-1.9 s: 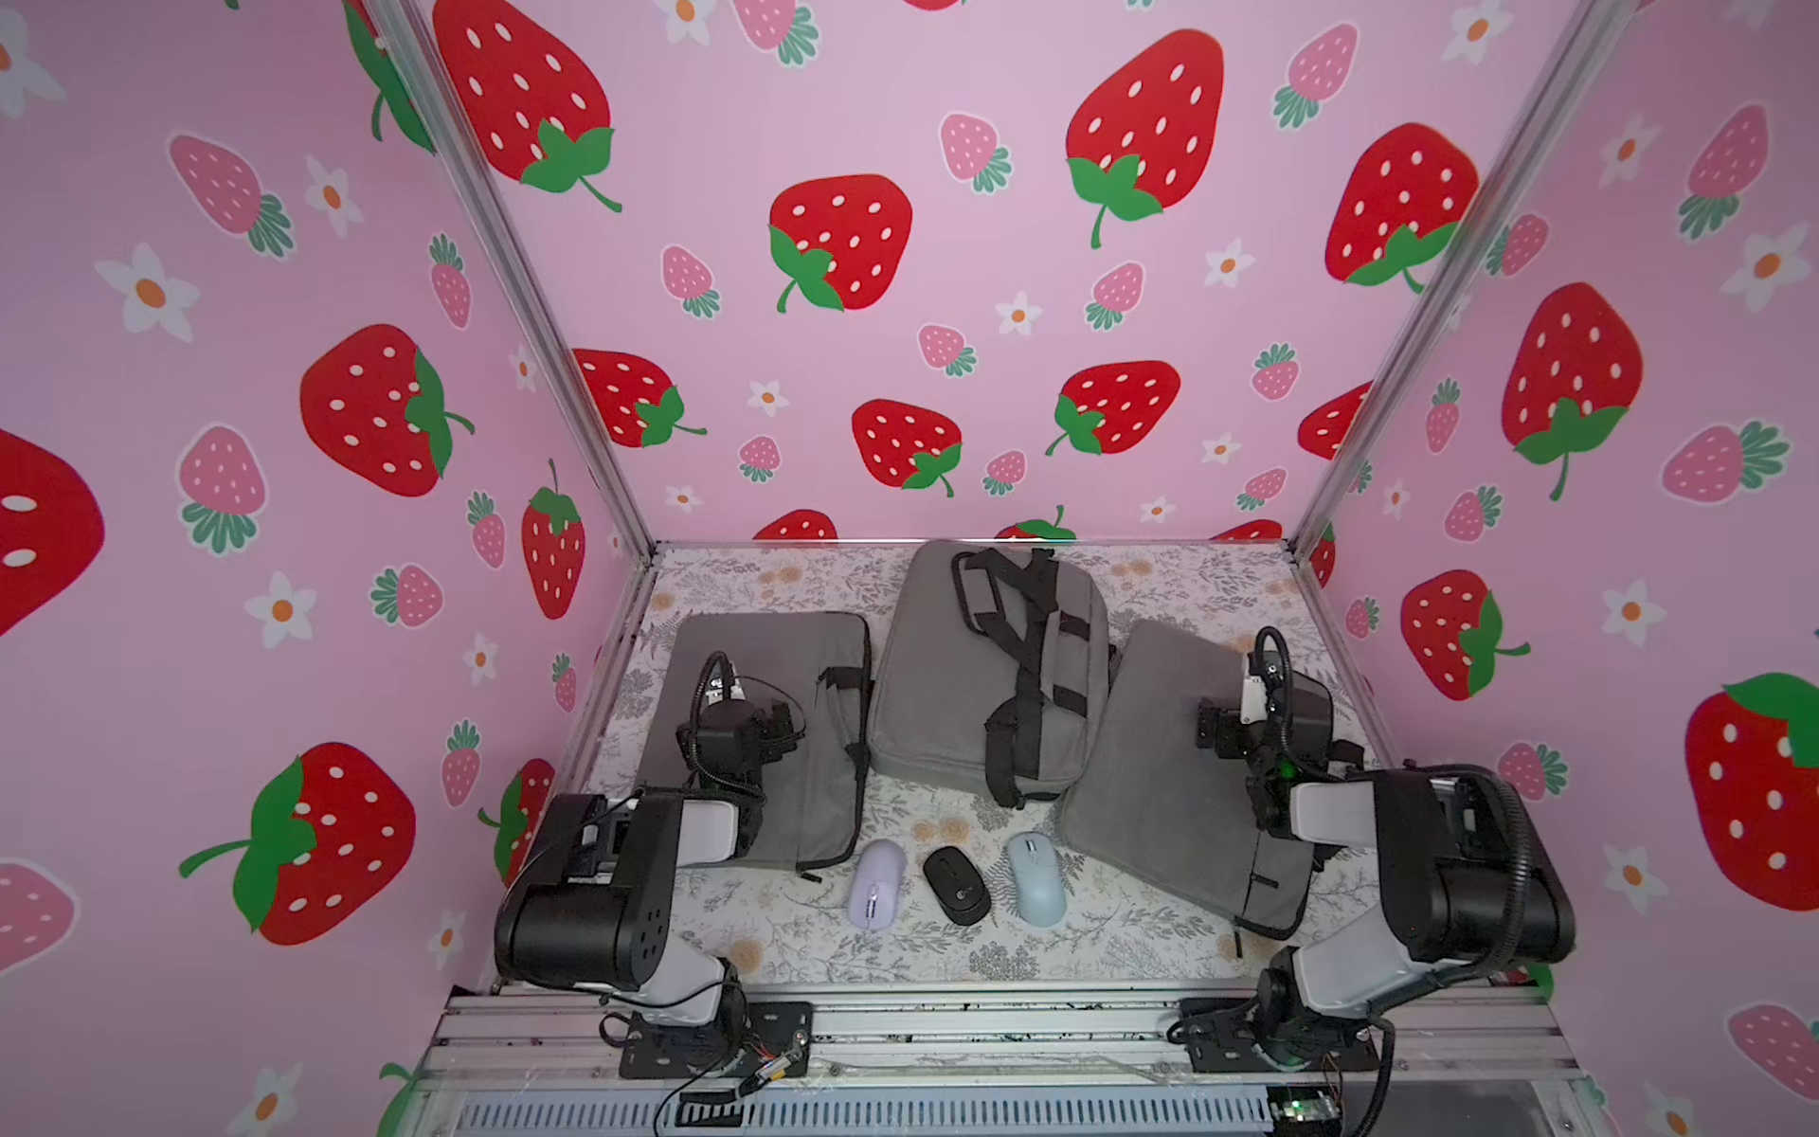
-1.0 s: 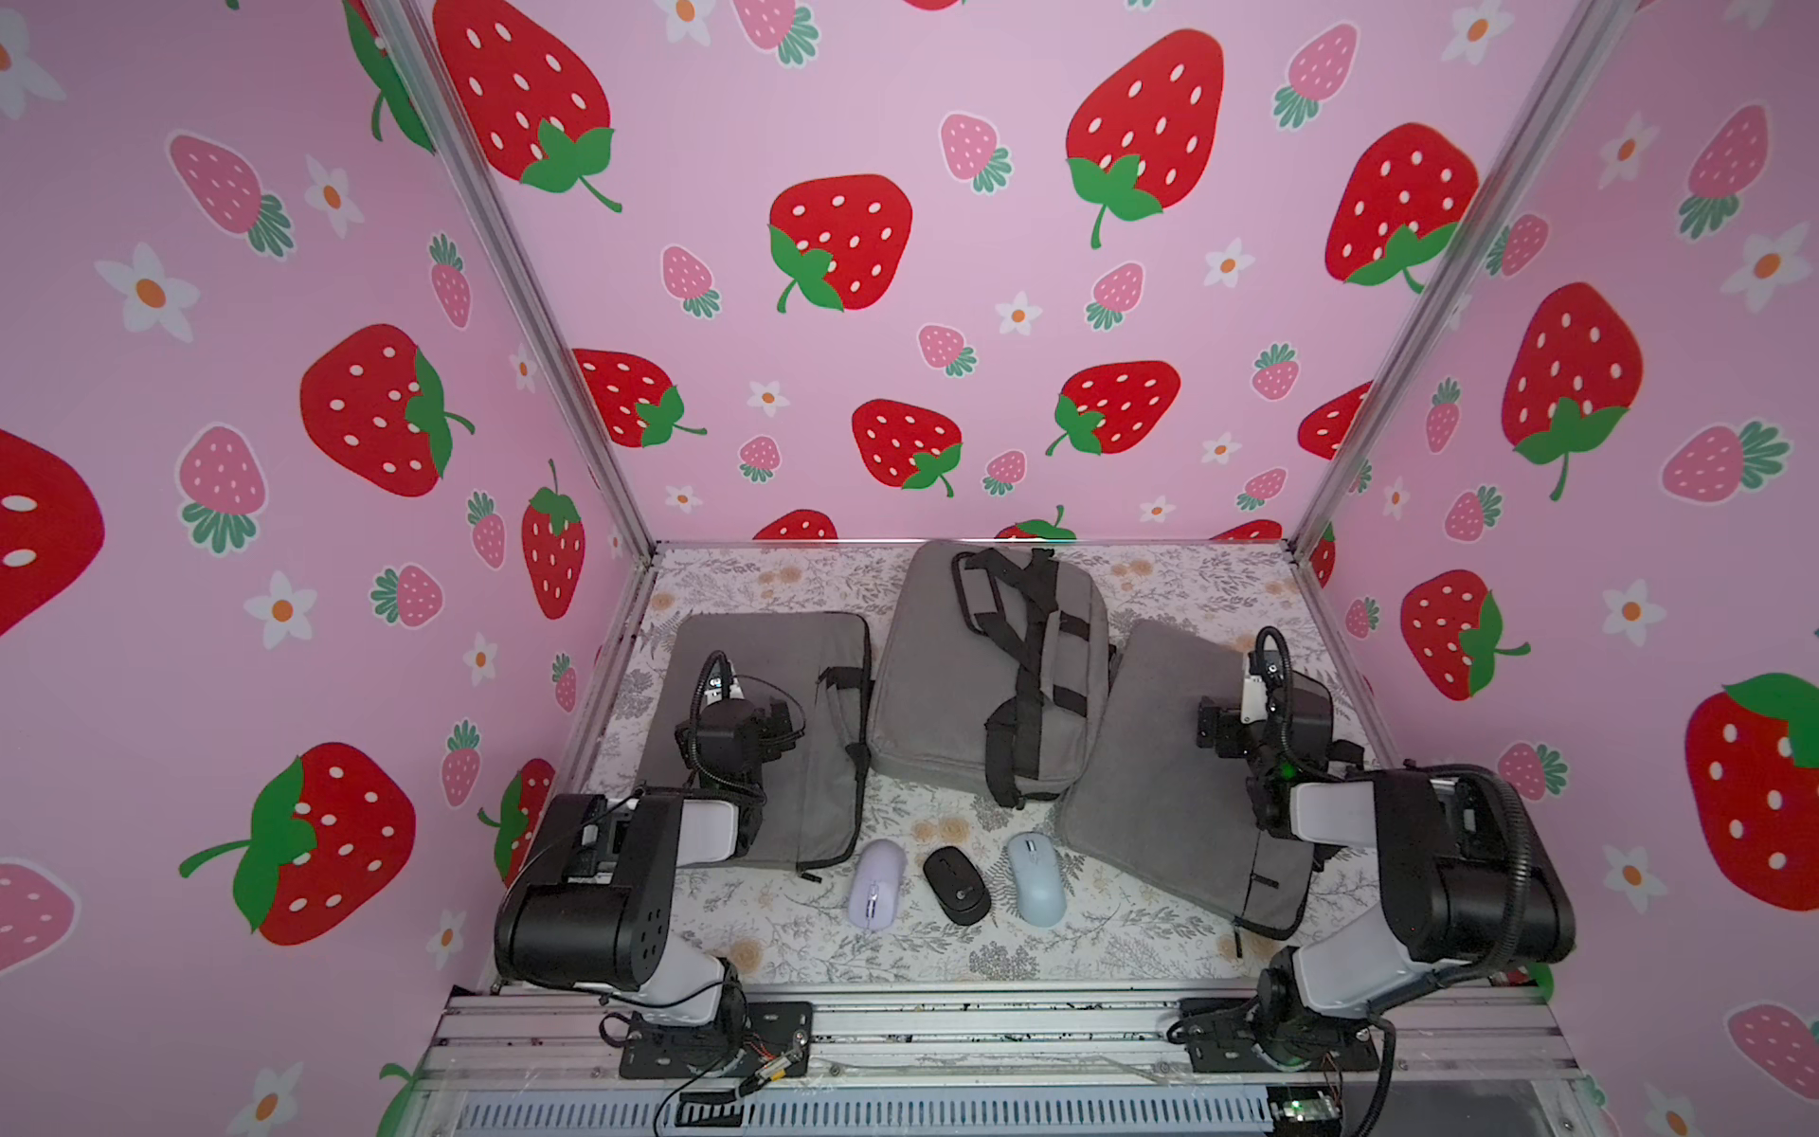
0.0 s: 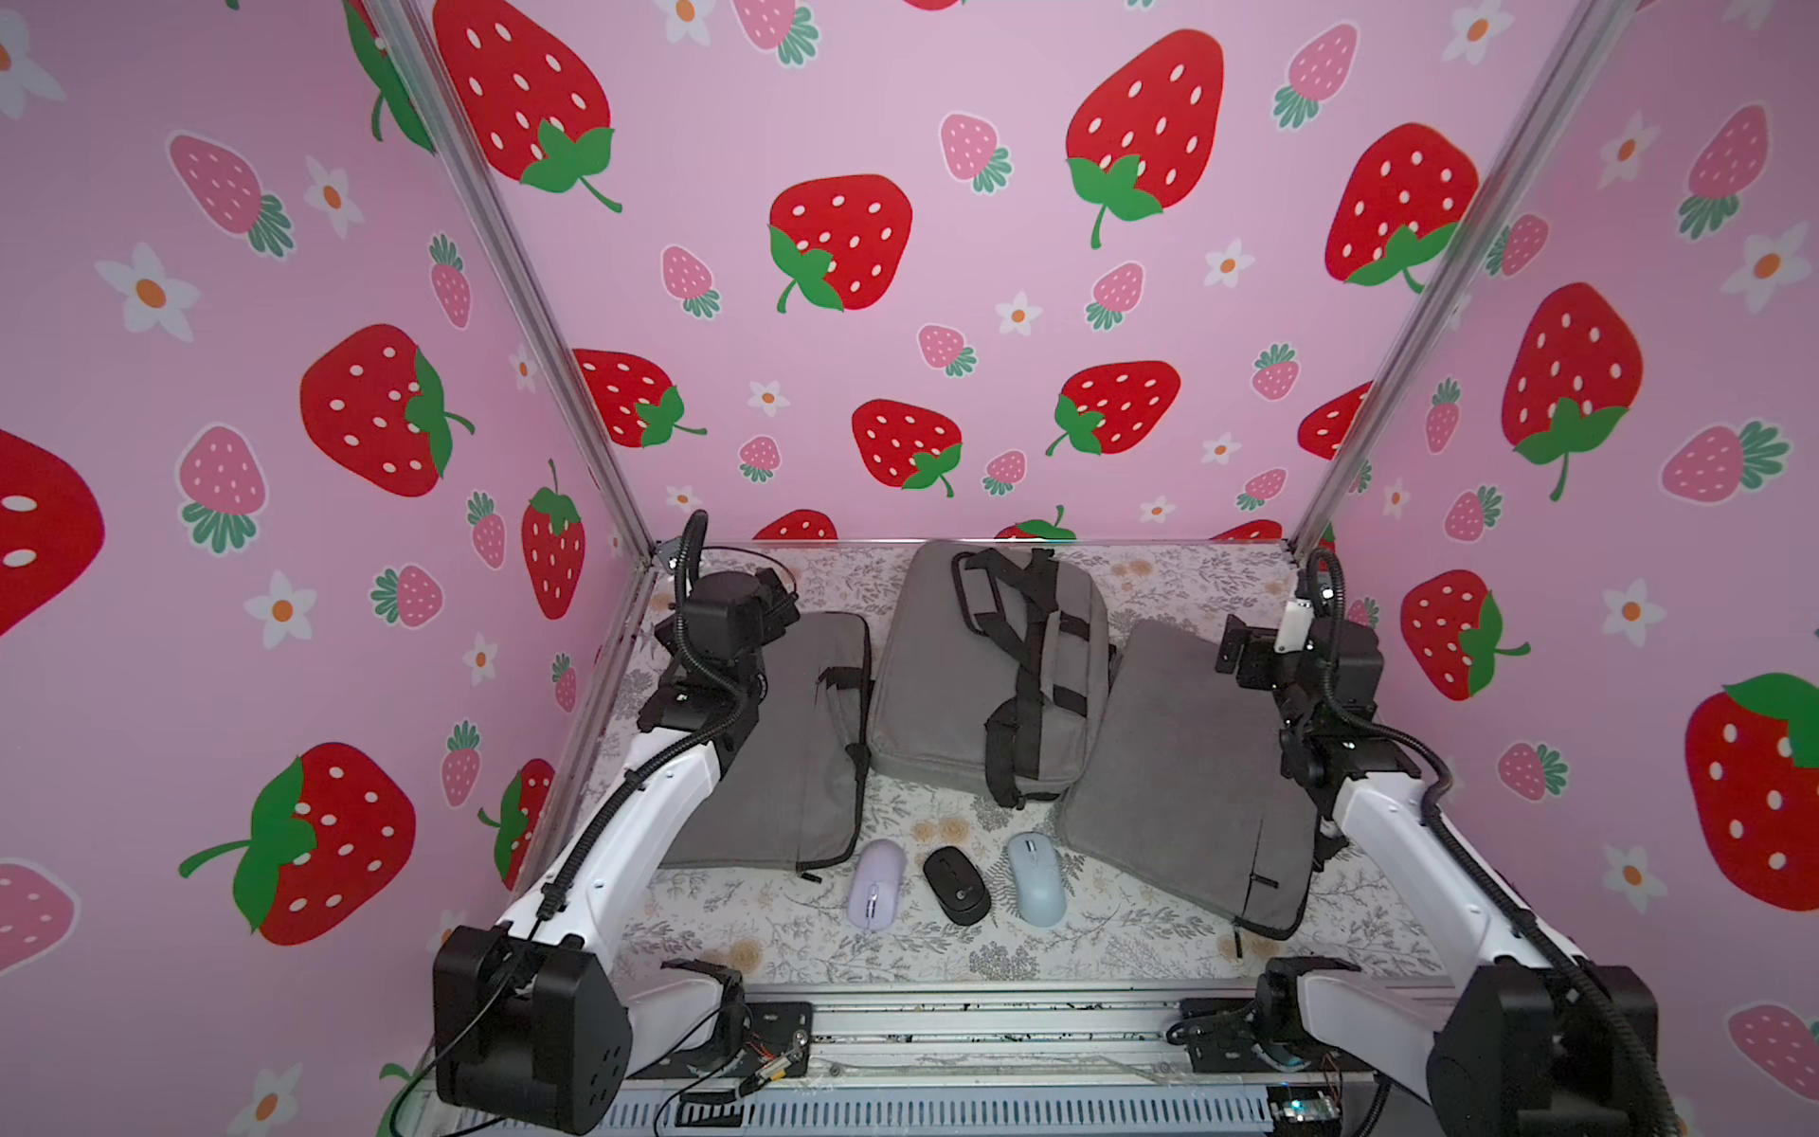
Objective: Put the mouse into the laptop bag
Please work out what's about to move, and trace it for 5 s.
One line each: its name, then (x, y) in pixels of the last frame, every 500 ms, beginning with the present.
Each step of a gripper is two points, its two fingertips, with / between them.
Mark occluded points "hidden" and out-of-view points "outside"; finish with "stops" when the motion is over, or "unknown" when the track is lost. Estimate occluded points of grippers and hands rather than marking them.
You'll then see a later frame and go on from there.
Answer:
gray laptop bag with black straps: (989, 668) (989, 668) (989, 668) (989, 668) (989, 666) (971, 649) (846, 693) (809, 710) stops
robot's left gripper: (692, 612)/(760, 577) (780, 653)/(843, 630) (838, 659)/(898, 641) (859, 659)/(908, 640) (898, 651)/(918, 644) (901, 613)/(903, 613) (729, 654)/(732, 652) (696, 706)/(698, 703) (682, 693)/(717, 660) (862, 602)/(914, 589) (1048, 714)/(1103, 728)
robot's right gripper: (1230, 616)/(1305, 629) (1181, 669)/(1212, 670) (1101, 675)/(1141, 677) (1096, 635)/(1129, 642) (1081, 632)/(1095, 636) (1077, 615)/(1077, 616) (949, 621)/(950, 621) (908, 653)/(911, 653) (903, 628)/(921, 624) (1103, 650)/(1148, 655) (1266, 771)/(1335, 818)

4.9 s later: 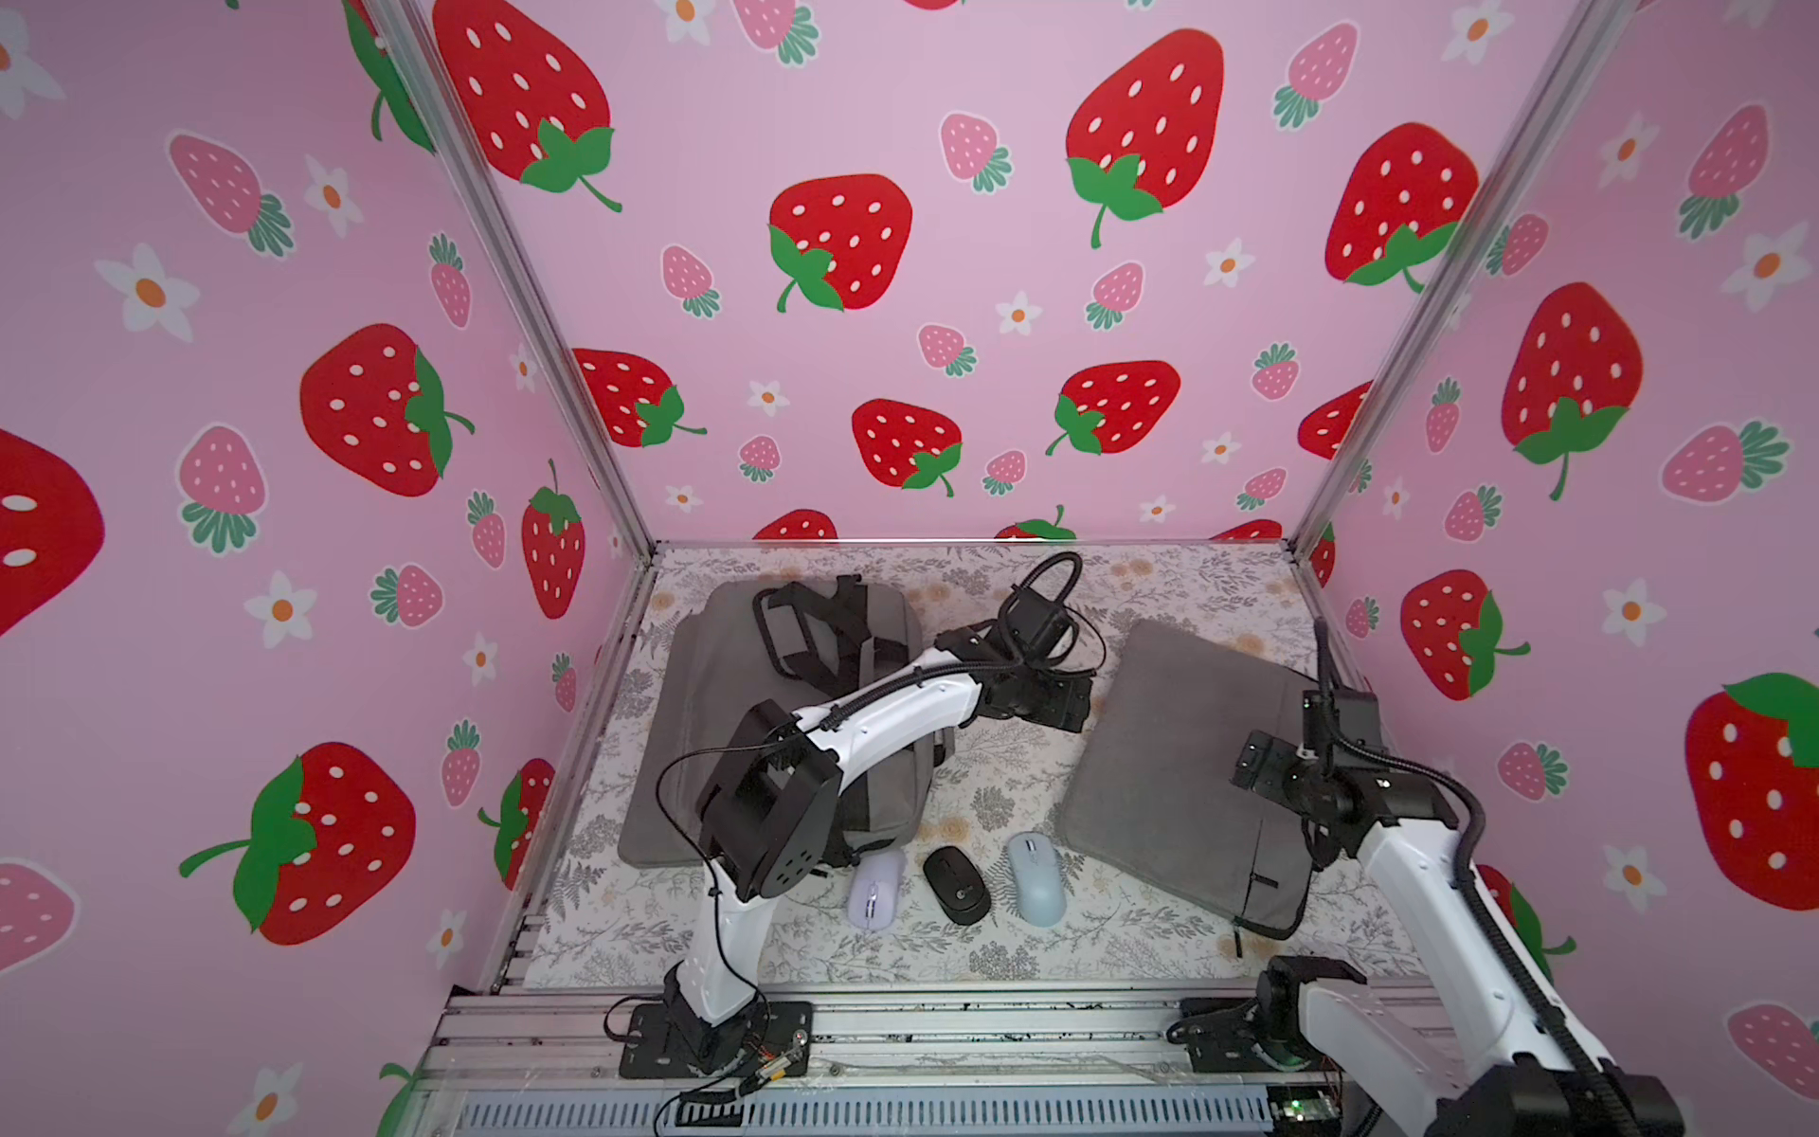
gray zippered laptop sleeve: (1197, 776) (1188, 765) (1086, 674) stops
robot's left gripper: (1029, 694)/(1084, 706) (1079, 746)/(1122, 754) (996, 641)/(1045, 634) (1006, 643)/(1044, 641) (972, 736)/(1021, 730) (991, 737)/(1011, 734) (997, 730)/(997, 730) stops
robot's right gripper: (1244, 756)/(1315, 794) (1257, 792)/(1292, 832) (1140, 711)/(1174, 737) (1168, 740)/(1198, 755) (1121, 793)/(1129, 792) (1090, 785)/(1106, 781) (1065, 761)/(1086, 755) (1058, 780)/(1078, 775) (1050, 774)/(1062, 771) (1051, 780)/(1080, 775) (1048, 788)/(1070, 784)

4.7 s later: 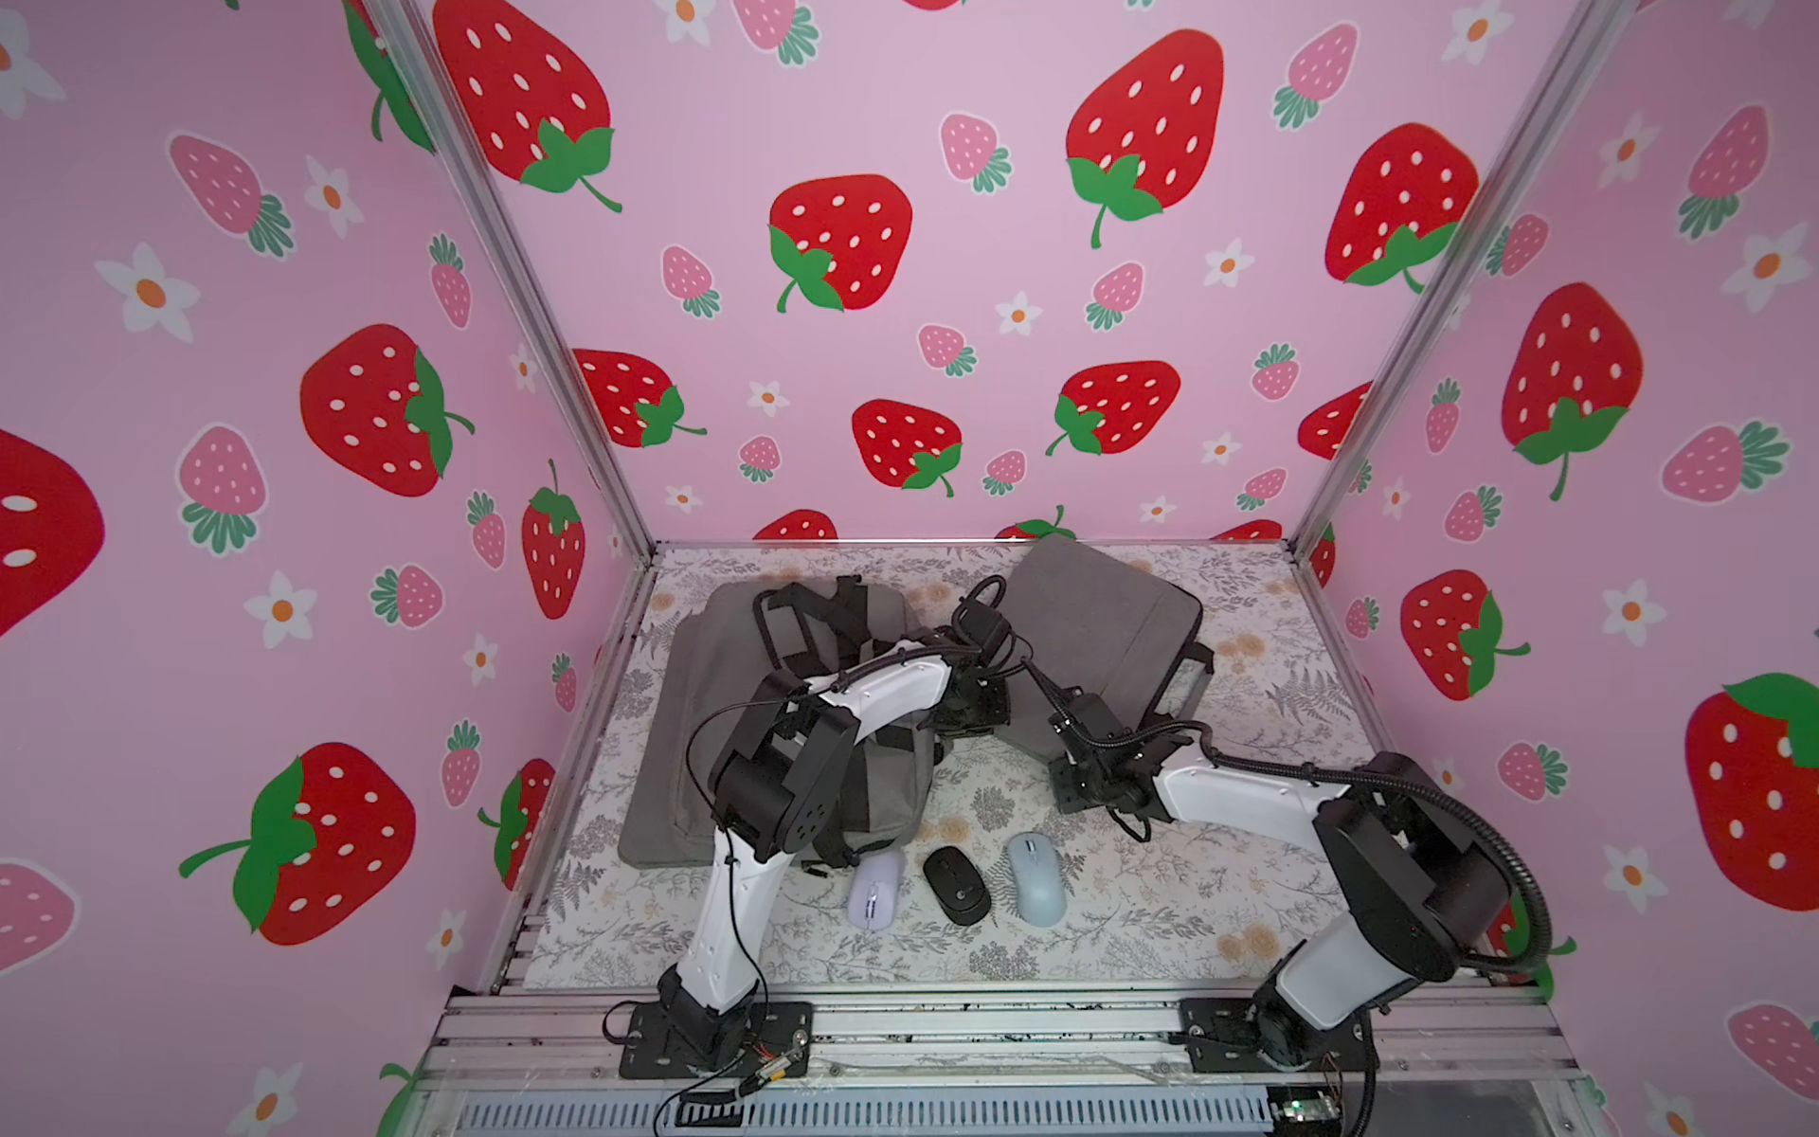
robot's right gripper: (1059, 782)/(1076, 779) (1047, 789)/(1070, 785) (1059, 792)/(1087, 788) (1056, 821)/(1076, 818) (1044, 793)/(1070, 790) (1063, 797)/(1091, 795) (1045, 789)/(1069, 788) (1065, 812)/(1081, 810) (1045, 783)/(1057, 780) (1065, 786)/(1065, 786) (1068, 799)/(1068, 799)

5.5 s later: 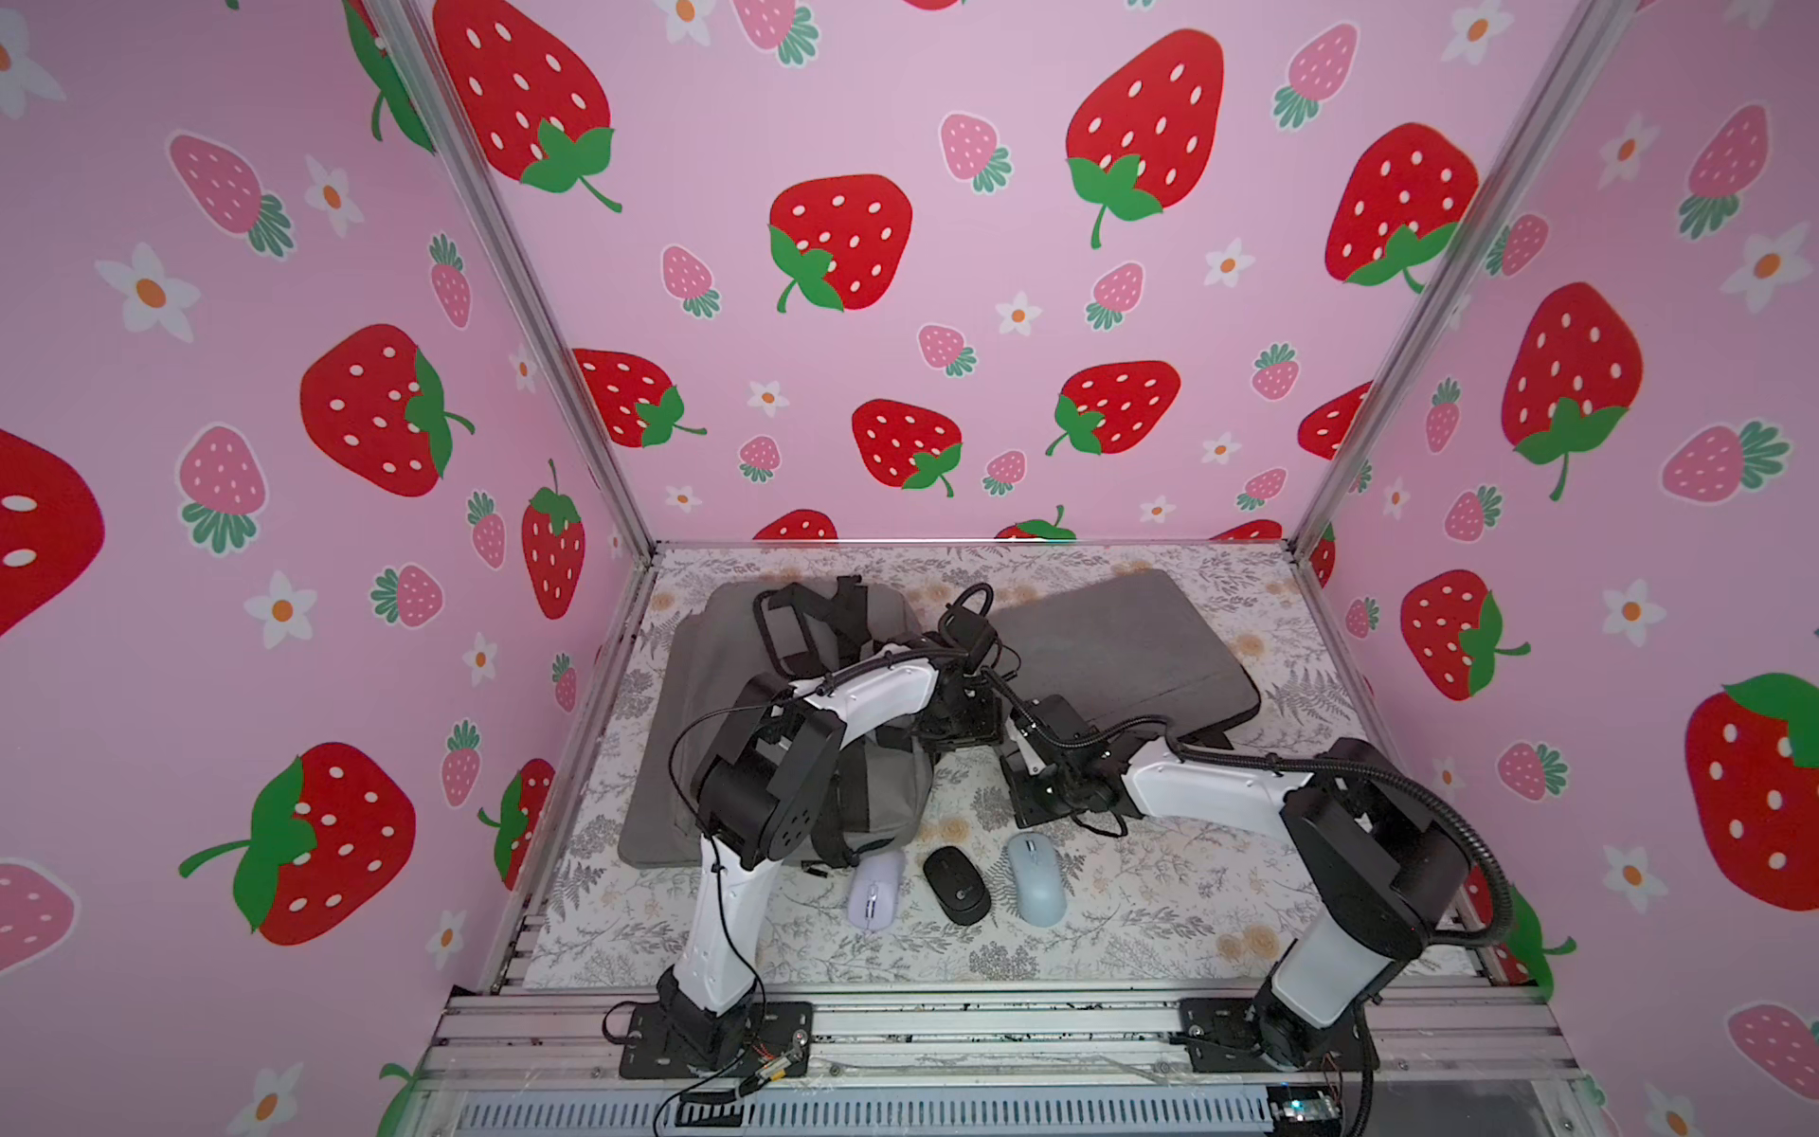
robot's left gripper: (959, 746)/(1000, 741) (1013, 751)/(1014, 751) (1021, 747)/(1023, 746) (982, 731)/(1006, 728) (971, 775)/(1008, 773) (1001, 771)/(1002, 771) (984, 757)/(985, 757) (994, 759)/(994, 759) (1000, 765)/(1041, 765) (990, 751)/(1046, 754) (1004, 742)/(1064, 767)
robot's right gripper: (1018, 802)/(1018, 802) (1041, 803)/(1041, 803) (1118, 787)/(1118, 787) (1065, 795)/(1065, 795) (1040, 792)/(1040, 792) (1094, 786)/(1094, 786) (1216, 773)/(1216, 773) (1270, 770)/(1270, 770) (1212, 732)/(1253, 752) (1177, 784)/(1194, 792) (1194, 701)/(1195, 702)

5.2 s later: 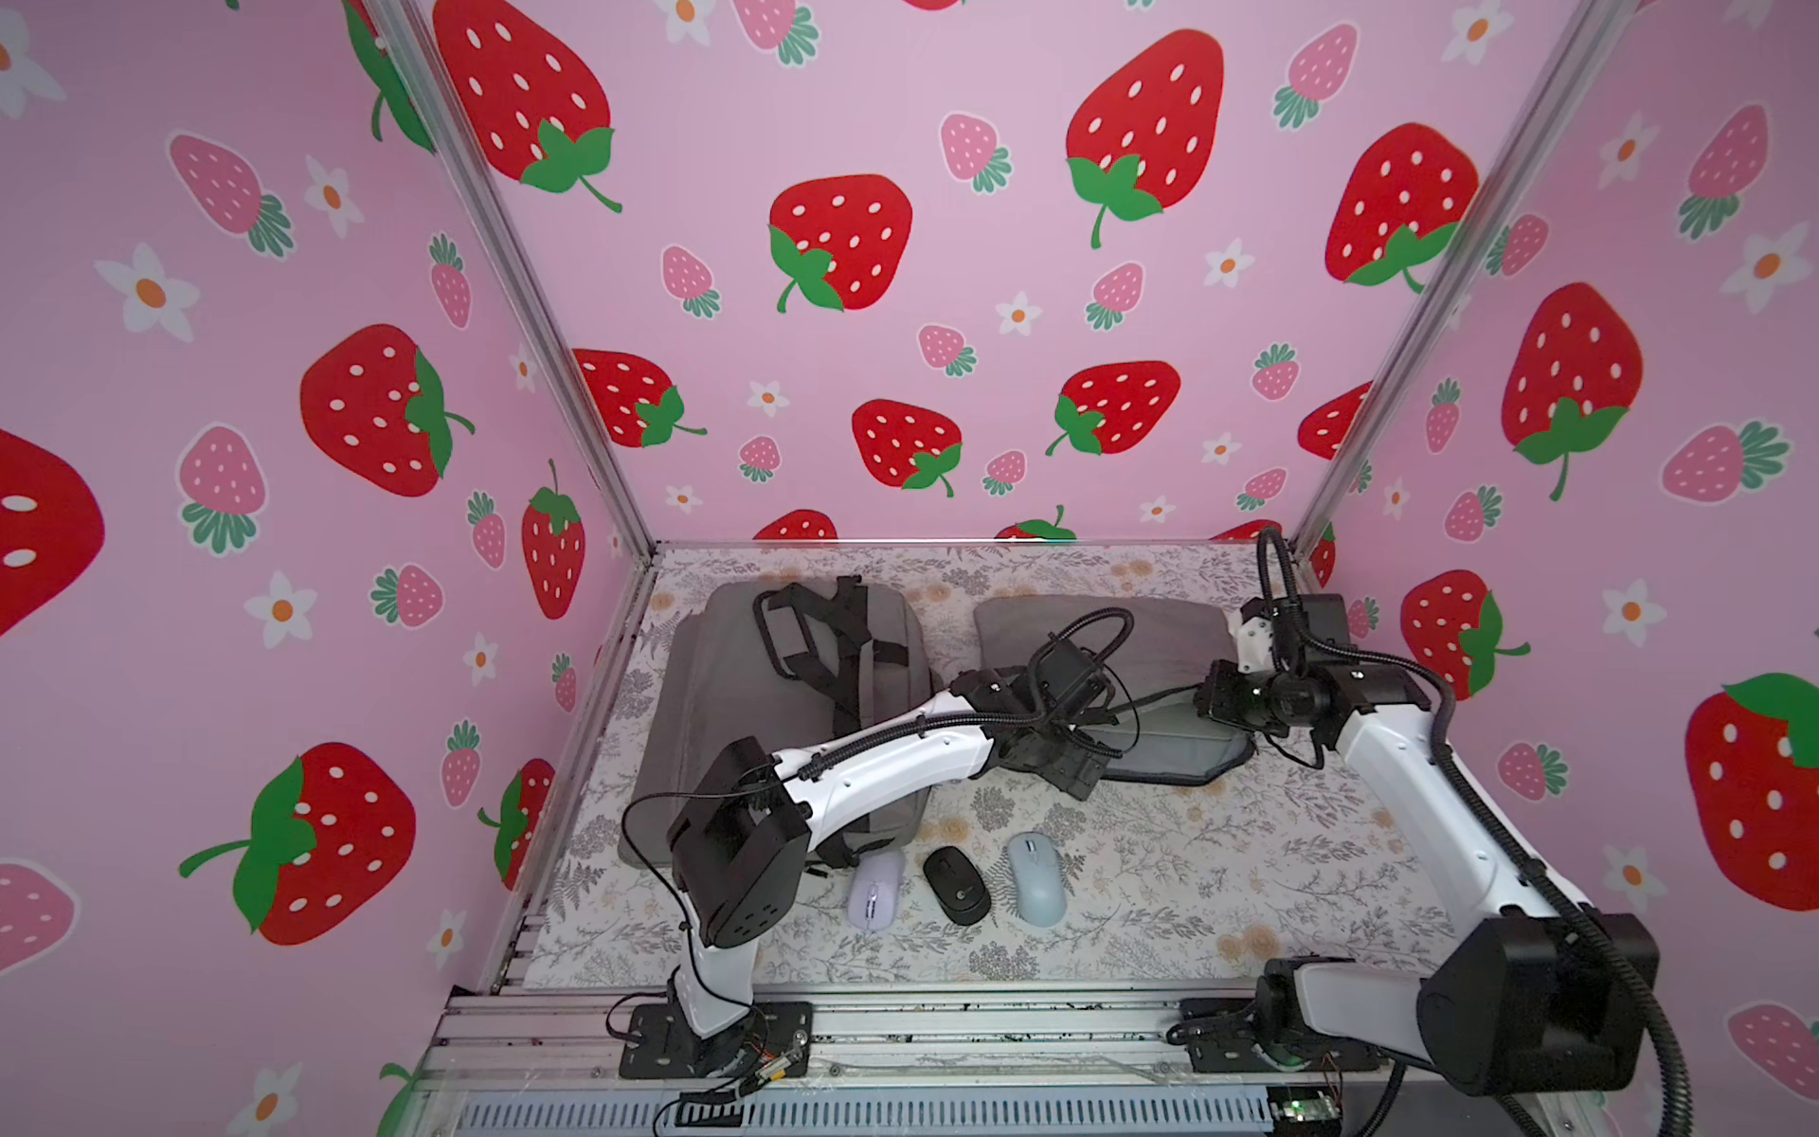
light blue mouse: (1034, 878) (1034, 878) (1034, 878) (1034, 878) (1034, 878) (1034, 878) (1034, 878) (1040, 871) (1068, 827) (1088, 770) hidden
robot's left gripper: (1030, 730)/(1091, 767) (1044, 713)/(1100, 758) (1079, 678)/(1130, 729) (1115, 698)/(1116, 699) (1104, 693)/(1105, 693) stops
robot's right gripper: (1196, 699)/(1197, 699) (1202, 695)/(1203, 696) (1201, 694)/(1201, 694) (1207, 692)/(1208, 692) (1160, 758)/(1203, 764) (1051, 863)/(1112, 827) (1017, 872)/(1070, 845) (1026, 898)/(1065, 879) (1059, 833)/(1097, 823) (1063, 782)/(1100, 779) (1063, 768)/(1098, 766)

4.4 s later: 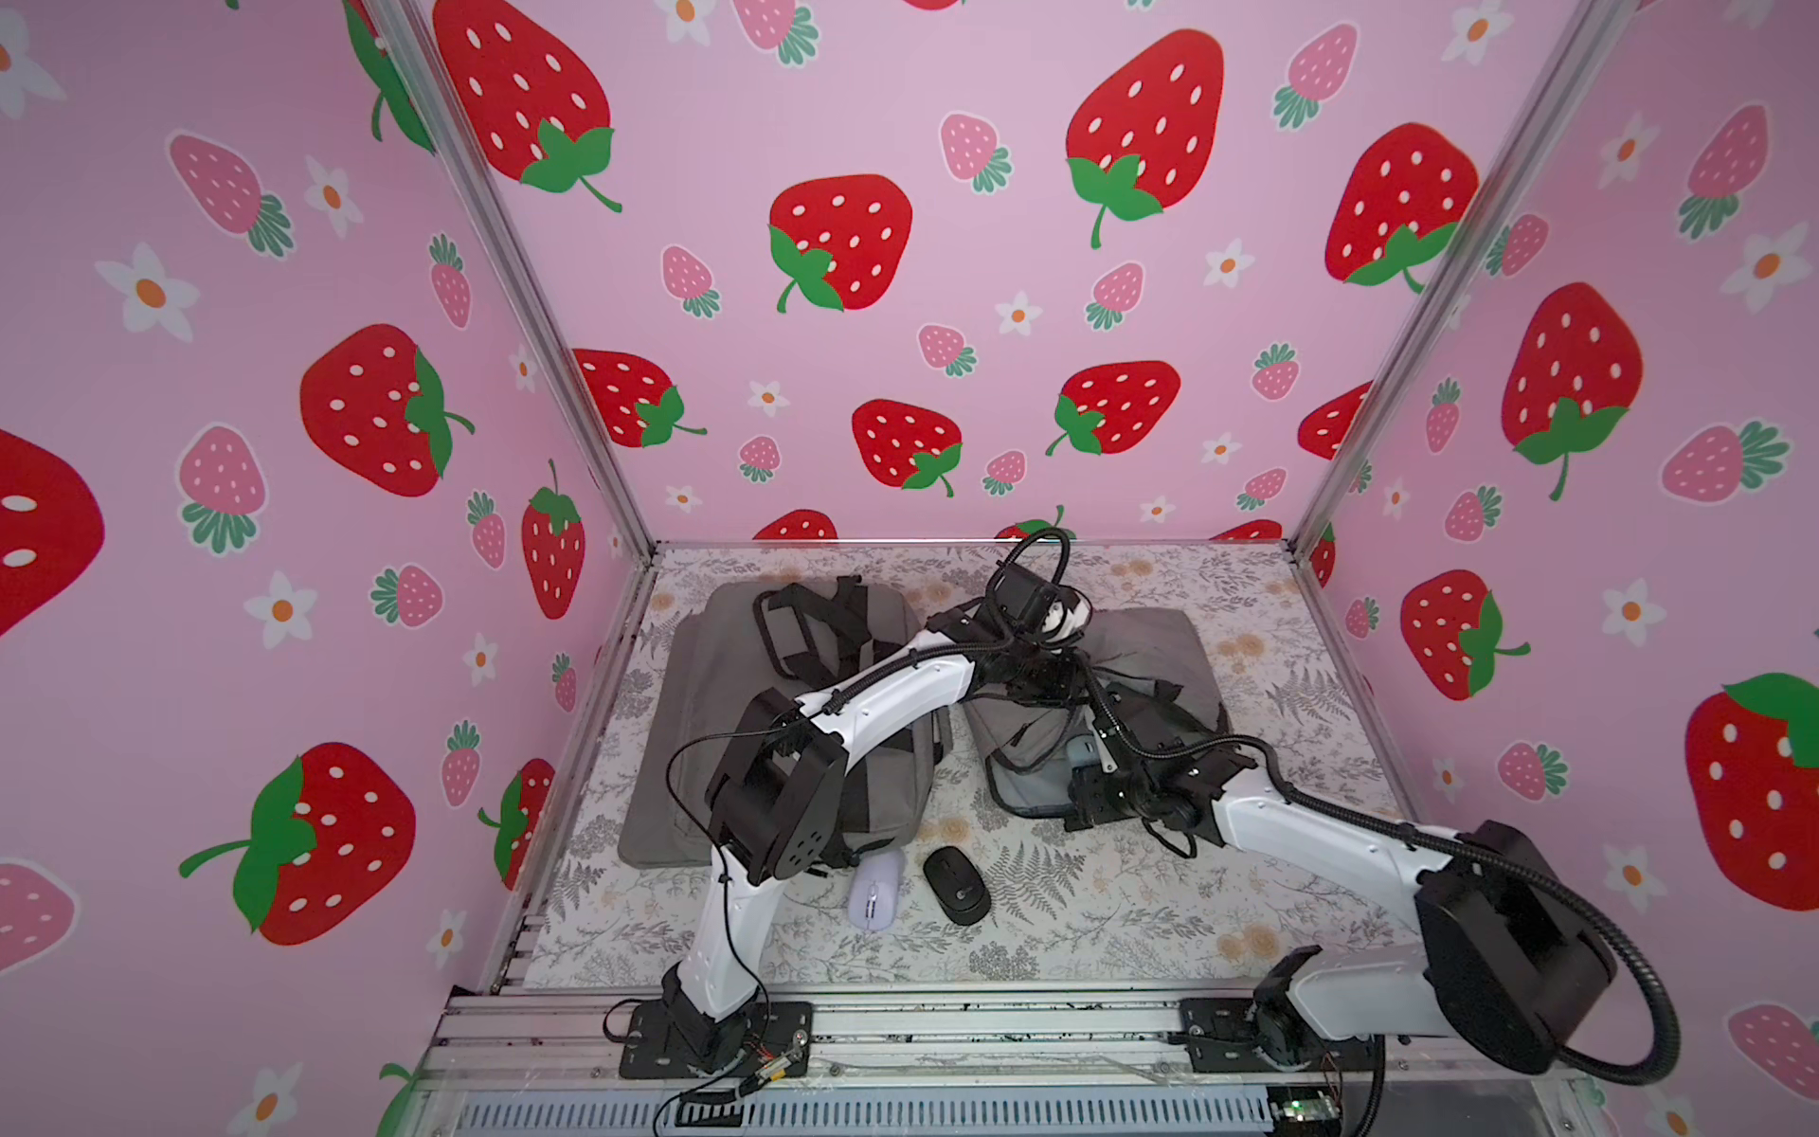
robot's left gripper: (1098, 698)/(1100, 698) (1093, 685)/(1094, 685) (1106, 682)/(1107, 682) (1105, 709)/(1106, 708) (1104, 714)/(1105, 713) (1095, 716)/(1096, 716) (1112, 725)/(1113, 725) (1113, 724)/(1114, 723) (1112, 725)/(1118, 721) (1088, 750)/(1138, 733) (1021, 822)/(1082, 811)
robot's right gripper: (1071, 790)/(1109, 787) (1058, 768)/(1093, 766) (1044, 758)/(1081, 758) (1071, 782)/(1123, 783) (1123, 808)/(1123, 808) (1069, 772)/(1069, 772) (1100, 765)/(1100, 765) (1073, 770)/(1073, 770) (1105, 759)/(1105, 759) (1231, 761)/(1261, 783) (1239, 701)/(1272, 730)

